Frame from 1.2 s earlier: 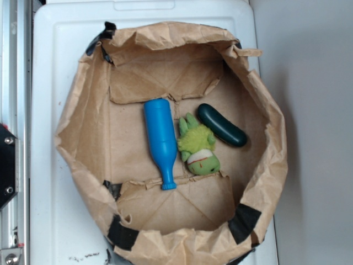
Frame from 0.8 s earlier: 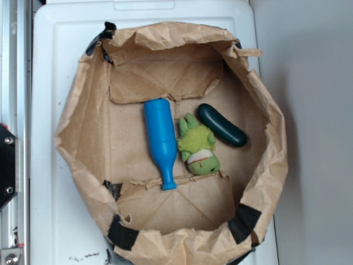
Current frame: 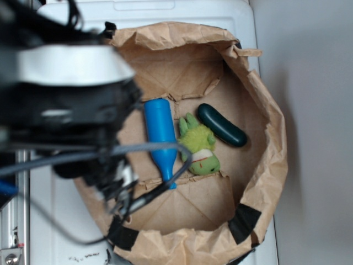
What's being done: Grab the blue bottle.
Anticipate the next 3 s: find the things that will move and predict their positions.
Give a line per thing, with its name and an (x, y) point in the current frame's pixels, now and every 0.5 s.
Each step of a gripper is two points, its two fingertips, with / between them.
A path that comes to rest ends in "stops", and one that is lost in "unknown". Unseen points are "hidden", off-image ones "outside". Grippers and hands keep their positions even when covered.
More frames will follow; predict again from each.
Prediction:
blue plastic bottle: (161, 139) (161, 139) (161, 139) (161, 139) (162, 139) (169, 137) (159, 140)
green plush toy: (197, 145) (197, 145) (197, 145) (197, 145) (199, 144) (204, 143) (203, 142)
black robot gripper: (115, 200)/(128, 182) (142, 162)/(160, 145) (143, 159)/(162, 141) (176, 164)/(190, 144) (186, 160)/(187, 137) (193, 152)/(183, 131) (185, 150)/(176, 130)

